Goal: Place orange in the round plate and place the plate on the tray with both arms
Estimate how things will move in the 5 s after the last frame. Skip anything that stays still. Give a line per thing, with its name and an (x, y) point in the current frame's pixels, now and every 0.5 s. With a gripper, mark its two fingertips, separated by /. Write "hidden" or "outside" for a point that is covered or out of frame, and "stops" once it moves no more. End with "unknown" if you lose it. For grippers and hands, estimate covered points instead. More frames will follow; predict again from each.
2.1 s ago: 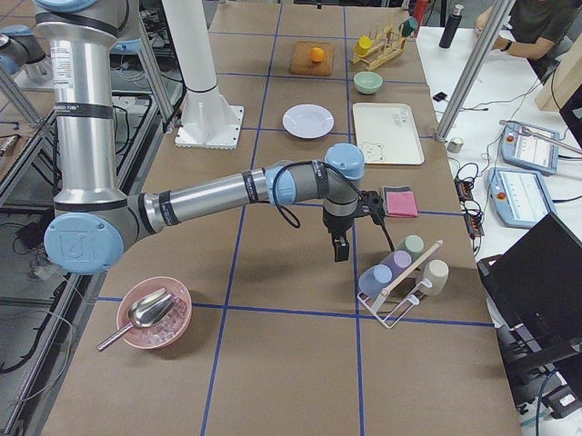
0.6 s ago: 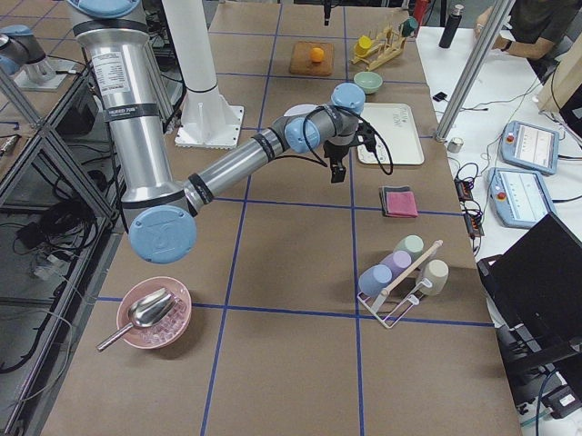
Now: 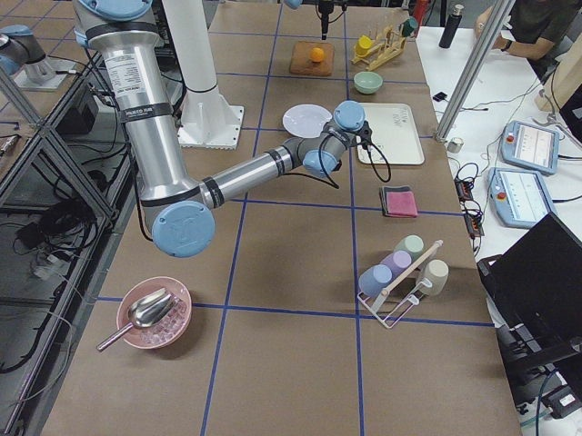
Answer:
orange: (317, 54) (317, 54) (317, 54) (317, 54) (318, 55) (318, 56) (319, 57) (312, 75) (307, 92) (305, 101) (304, 111)
robot's left gripper: (324, 31)/(324, 39) (324, 40)/(325, 49) (325, 47)/(326, 56) (323, 50)/(324, 58) (319, 51)/(319, 59) (317, 54)/(319, 60) (321, 55)/(323, 61) (313, 75)/(317, 83) (307, 93)/(311, 102) (307, 98)/(310, 107) (310, 94)/(314, 105)
robot's right gripper: (326, 141)/(330, 165) (324, 134)/(327, 158) (323, 133)/(326, 157) (323, 132)/(326, 156) (322, 132)/(326, 156) (322, 132)/(325, 156) (318, 128)/(322, 152) (320, 127)/(323, 151) (316, 120)/(316, 142) (306, 116)/(305, 138) (302, 117)/(301, 138)

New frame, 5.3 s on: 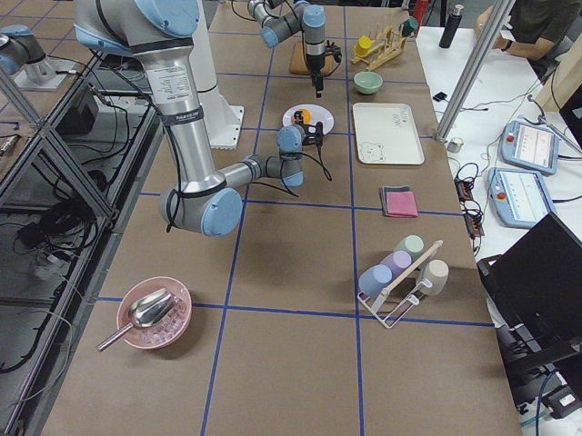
orange: (303, 116) (306, 115) (306, 115) (306, 114) (306, 113) (305, 109) (305, 107) (319, 102) (334, 97) (358, 103) (377, 111)
white round plate: (308, 121) (308, 121) (308, 120) (308, 119) (308, 118) (308, 113) (310, 109) (323, 105) (335, 101) (360, 107) (378, 115)
robot's left gripper: (315, 87)/(319, 98) (323, 71)/(324, 81) (324, 68)/(326, 78) (324, 67)/(326, 77) (324, 67)/(326, 77) (325, 65)/(327, 76) (326, 63)/(328, 73) (330, 54)/(330, 64) (336, 37)/(335, 48) (340, 27)/(338, 38) (341, 26)/(338, 38)
robot's right gripper: (302, 119)/(302, 141) (305, 122)/(306, 142) (306, 124)/(307, 141) (306, 121)/(306, 138) (305, 121)/(306, 134) (306, 119)/(307, 127) (307, 118)/(307, 119) (311, 115)/(311, 116) (328, 109)/(327, 110) (350, 107)/(350, 108) (365, 115)/(365, 116)

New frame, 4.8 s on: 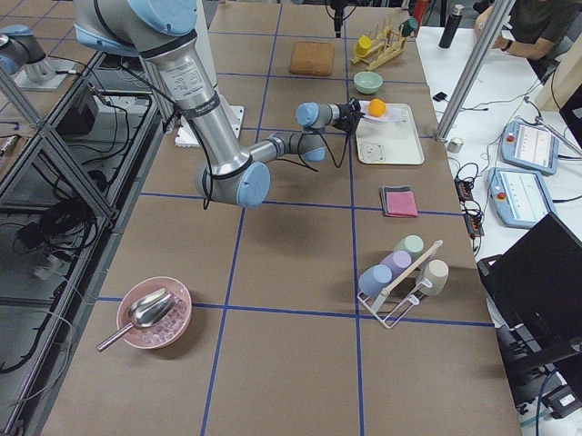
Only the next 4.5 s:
orange: (376, 108) (379, 116) (381, 120) (382, 121) (378, 121) (375, 122) (373, 122) hidden hidden (373, 122)
white round plate: (378, 113) (378, 120) (377, 125) stops
robot's left gripper: (341, 26)/(338, 38) (341, 26)/(338, 37) (341, 26)/(338, 37) (341, 26)/(339, 37) (341, 26)/(339, 37) (341, 24)/(339, 35) (340, 10)/(336, 21) outside/(329, 7) outside/(324, 2) outside/(320, 1)
robot's right gripper: (363, 114)/(362, 115) (367, 119)/(367, 120) (362, 124)/(362, 125) (364, 122)/(360, 130) (363, 116)/(356, 136) (356, 115)/(351, 135) (361, 124)/(362, 144) (363, 158)/(371, 178) (359, 186)/(364, 211) (345, 216)/(350, 242)

